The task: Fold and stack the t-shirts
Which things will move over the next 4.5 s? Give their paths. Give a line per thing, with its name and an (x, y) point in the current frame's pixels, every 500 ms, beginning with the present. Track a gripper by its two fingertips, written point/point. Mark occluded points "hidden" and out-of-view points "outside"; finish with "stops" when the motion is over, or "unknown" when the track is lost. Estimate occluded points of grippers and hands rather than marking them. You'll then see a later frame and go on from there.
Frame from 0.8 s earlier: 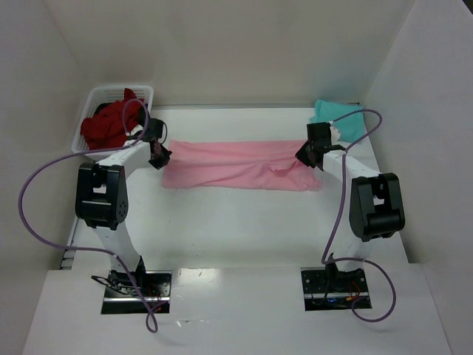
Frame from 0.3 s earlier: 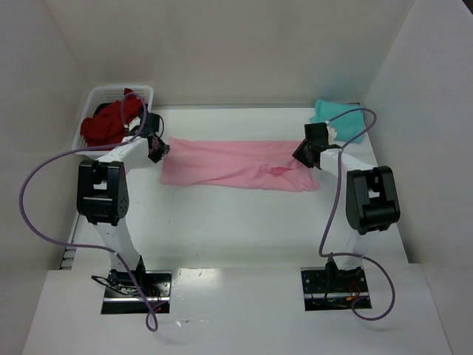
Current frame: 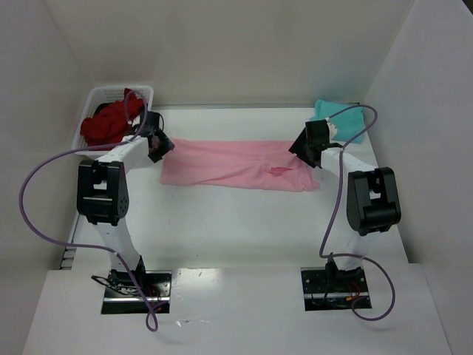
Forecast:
robot's left gripper: (162, 157)/(171, 149) (212, 149)/(229, 146) (235, 162)/(249, 163) (229, 171)/(234, 171) stops
robot's right gripper: (293, 150)/(306, 159) (295, 152)/(305, 159) (294, 168)/(297, 170) (287, 168)/(292, 171) (282, 165)/(283, 166) (278, 152)/(286, 157) (274, 147)/(290, 154) (284, 150)/(297, 157) (283, 167)/(292, 174) (278, 162)/(286, 169)

